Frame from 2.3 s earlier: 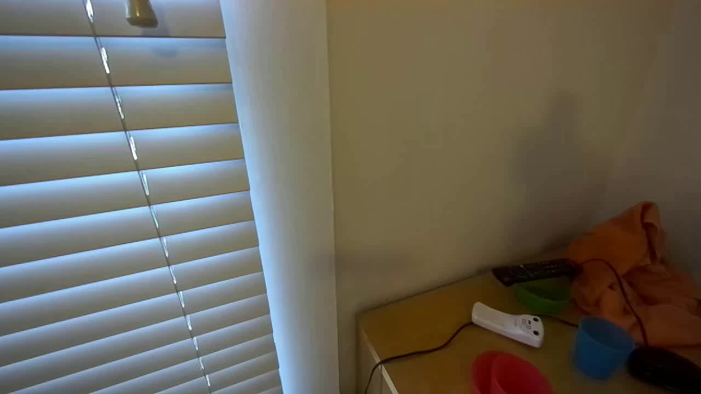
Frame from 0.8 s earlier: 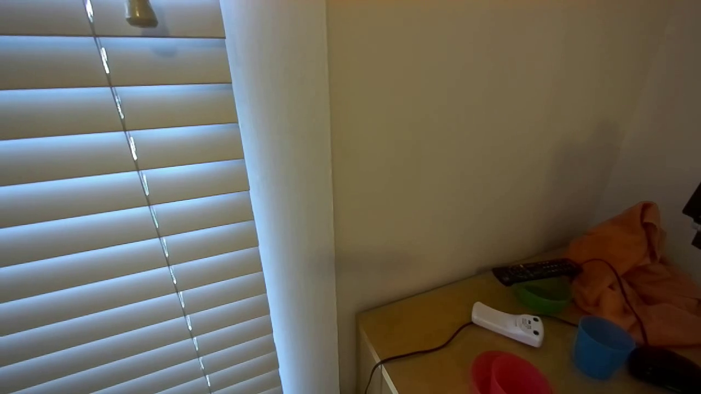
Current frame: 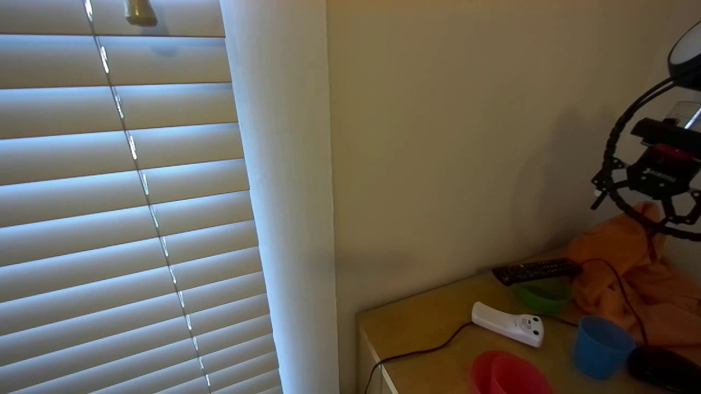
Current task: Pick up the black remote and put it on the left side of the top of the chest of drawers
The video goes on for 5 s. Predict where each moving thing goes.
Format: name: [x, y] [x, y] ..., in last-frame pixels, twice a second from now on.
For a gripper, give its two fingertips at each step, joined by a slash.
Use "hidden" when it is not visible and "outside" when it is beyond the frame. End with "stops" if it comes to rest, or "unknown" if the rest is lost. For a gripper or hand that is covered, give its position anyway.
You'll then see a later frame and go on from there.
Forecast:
black remote: [537, 271] [537, 271] [537, 271] [537, 271] [533, 271] [532, 271] [534, 270] [537, 270] [541, 262] [517, 248] [496, 251]
gripper: [652, 238]/[599, 213] [631, 240]/[583, 215] [581, 261]/[546, 235] [544, 269]/[515, 245] [531, 275]/[504, 251] [531, 278]/[504, 255] [537, 289]/[510, 267] [533, 284]/[521, 274] [538, 276]/[527, 266] [515, 253]/[501, 244] [494, 267]/[479, 257]

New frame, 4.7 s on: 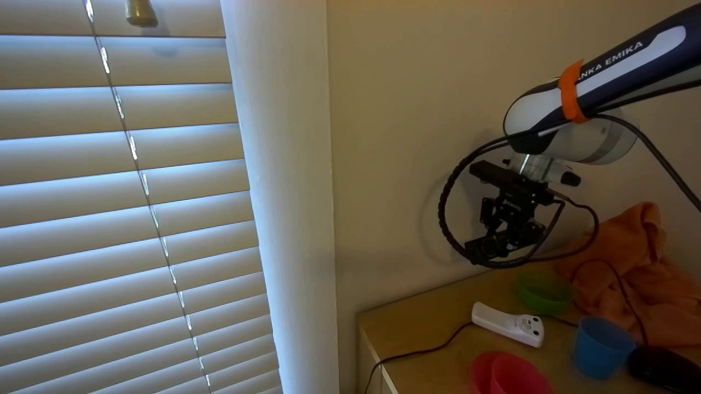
black remote: [506, 242] [488, 257] [487, 259] [459, 302] [432, 345] [459, 368] hidden hidden hidden hidden hidden
gripper: [505, 256]/[490, 246] [488, 273]/[473, 262] [488, 275]/[473, 264] [456, 314]/[444, 300] [415, 366]/[408, 346] outside/[423, 381] outside [507, 371]/[478, 362] [484, 363]/[456, 361] [436, 369]/[412, 375] outside

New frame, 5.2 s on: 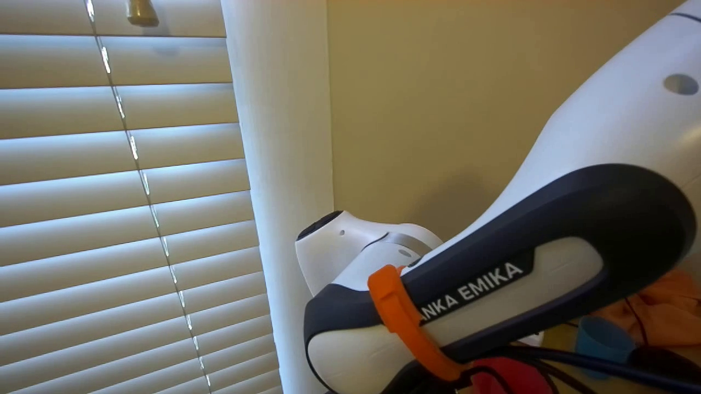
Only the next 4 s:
gripper: outside outside outside outside outside [481, 377]/outside outside outside outside

